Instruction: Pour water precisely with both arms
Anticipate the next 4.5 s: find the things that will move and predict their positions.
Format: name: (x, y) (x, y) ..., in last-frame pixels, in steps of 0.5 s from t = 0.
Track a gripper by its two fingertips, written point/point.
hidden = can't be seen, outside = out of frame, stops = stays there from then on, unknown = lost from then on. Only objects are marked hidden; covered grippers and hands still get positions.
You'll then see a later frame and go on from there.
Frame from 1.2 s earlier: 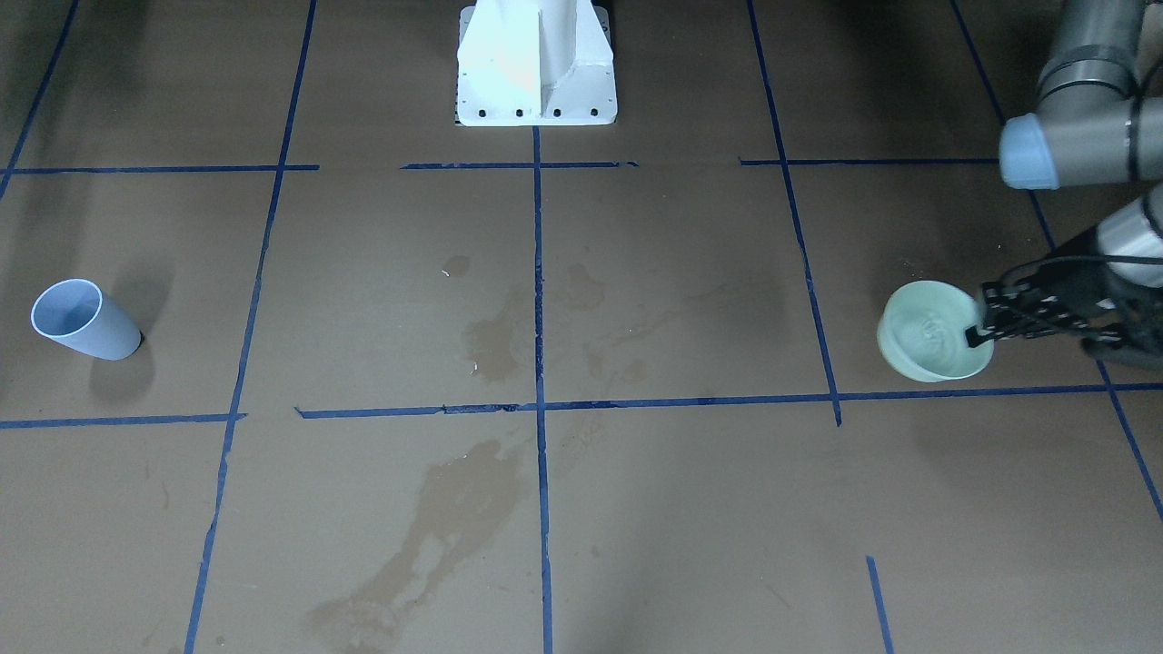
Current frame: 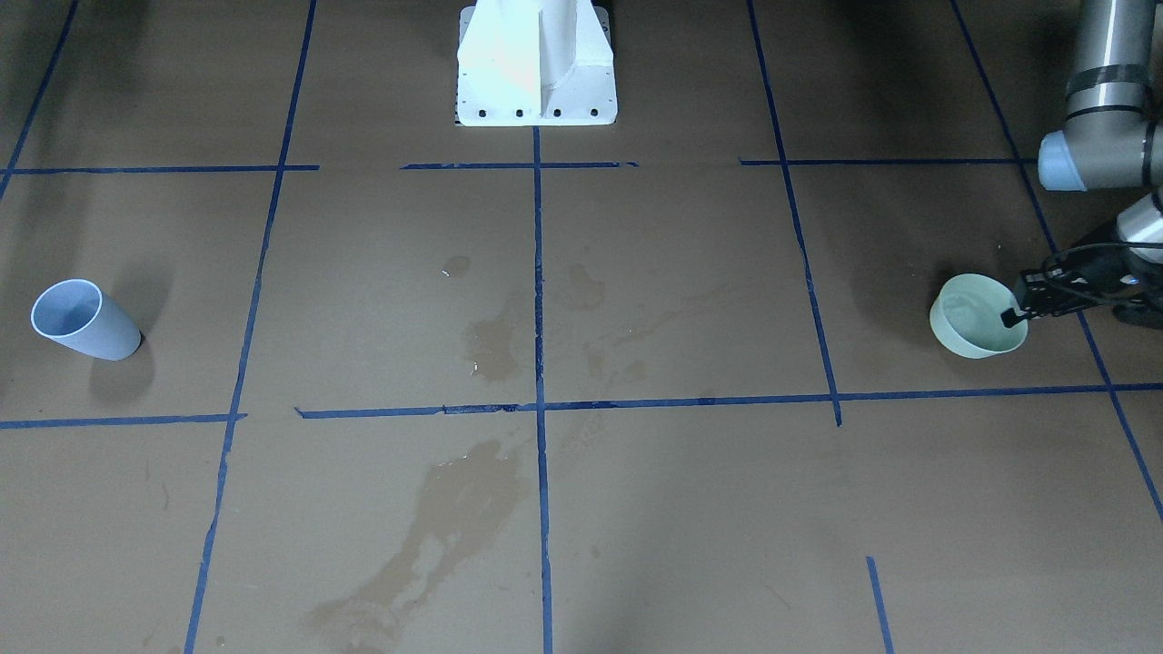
pale green bowl: (978, 316) (962, 317) (947, 318) stops
robot's left gripper: (1007, 324)/(1005, 324) (979, 323)/(978, 323) (987, 323)/(963, 319) (1042, 326)/(989, 314) outside/(1100, 299) outside outside stops

